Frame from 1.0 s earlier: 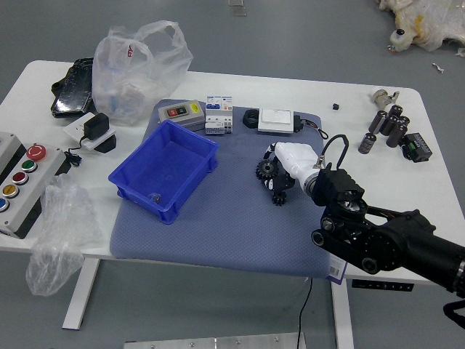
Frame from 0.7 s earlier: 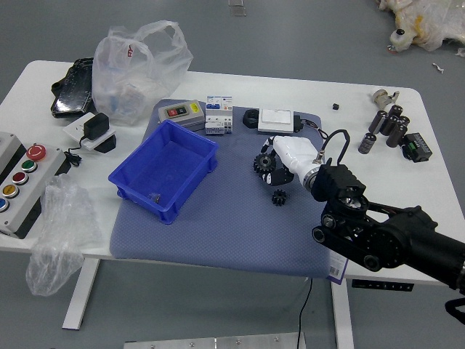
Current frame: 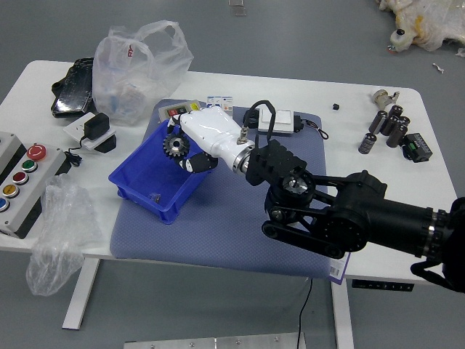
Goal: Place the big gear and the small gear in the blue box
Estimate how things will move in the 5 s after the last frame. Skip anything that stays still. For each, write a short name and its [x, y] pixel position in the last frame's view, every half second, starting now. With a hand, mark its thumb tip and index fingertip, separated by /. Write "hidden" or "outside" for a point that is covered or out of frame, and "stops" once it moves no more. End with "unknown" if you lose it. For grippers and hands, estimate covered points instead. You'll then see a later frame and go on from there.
big black gear: [176, 146] [183, 147] [180, 171] stops
small black gear: hidden hidden hidden [279, 198] [279, 198] [279, 198] [279, 196] [268, 169] [232, 140] [175, 146] [182, 155]
white and black robot hand: [181, 163]/[169, 129] [188, 164]/[177, 131] [192, 164]/[182, 118] [249, 168]/[249, 133] [267, 199]/[268, 164] [272, 212]/[273, 178] [278, 206]/[275, 187] [266, 178]/[264, 159] [230, 151]/[227, 130] [177, 161]/[169, 135] [185, 163]/[175, 135]

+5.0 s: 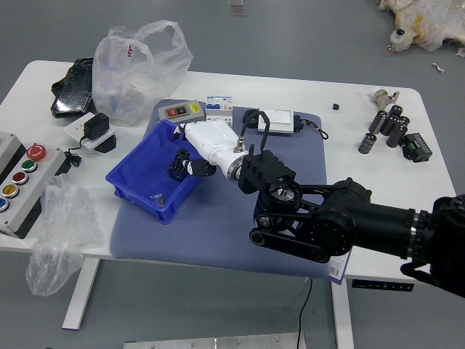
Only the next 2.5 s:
small black gear: [182, 155] [197, 159] stops
white and black robot hand: [185, 163]/[175, 135] [193, 150]/[191, 105] [241, 100]/[254, 62] [334, 87]/[350, 58] [414, 76]/[424, 60] [423, 82]/[429, 73]

